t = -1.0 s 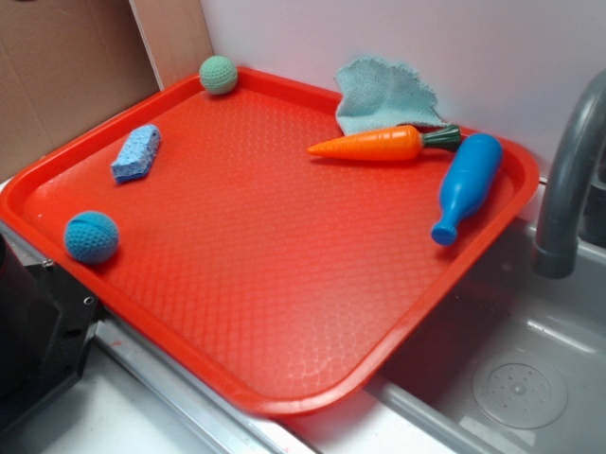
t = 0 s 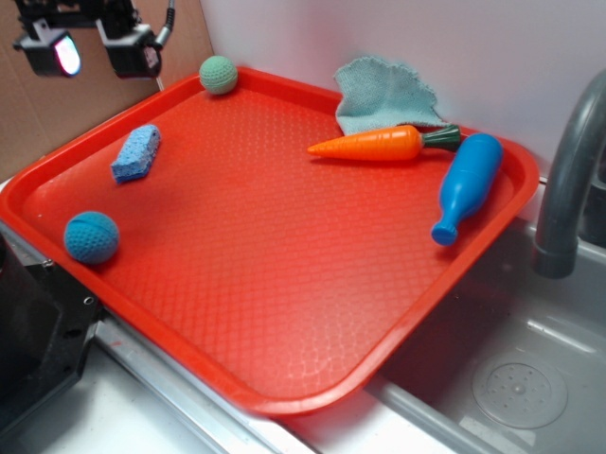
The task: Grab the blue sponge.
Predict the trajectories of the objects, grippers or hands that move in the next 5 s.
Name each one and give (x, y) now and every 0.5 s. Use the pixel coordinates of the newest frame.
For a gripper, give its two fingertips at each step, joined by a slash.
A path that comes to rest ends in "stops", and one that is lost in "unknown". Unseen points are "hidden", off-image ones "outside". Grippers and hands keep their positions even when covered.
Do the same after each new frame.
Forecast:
blue sponge: (136, 153) (136, 153) (145, 149) (148, 149) (117, 163) (117, 163) (117, 163) (117, 163) (117, 163) (119, 162) (128, 159)
robot's right gripper: (73, 74)/(139, 74) (104, 134)/(162, 132) (143, 138)/(197, 145) (165, 137)/(196, 142) (146, 136)/(162, 140) (83, 48)/(100, 52) outside (76, 33)/(131, 45) (84, 105)/(155, 105) (76, 152)/(140, 128) (101, 176)/(149, 155)

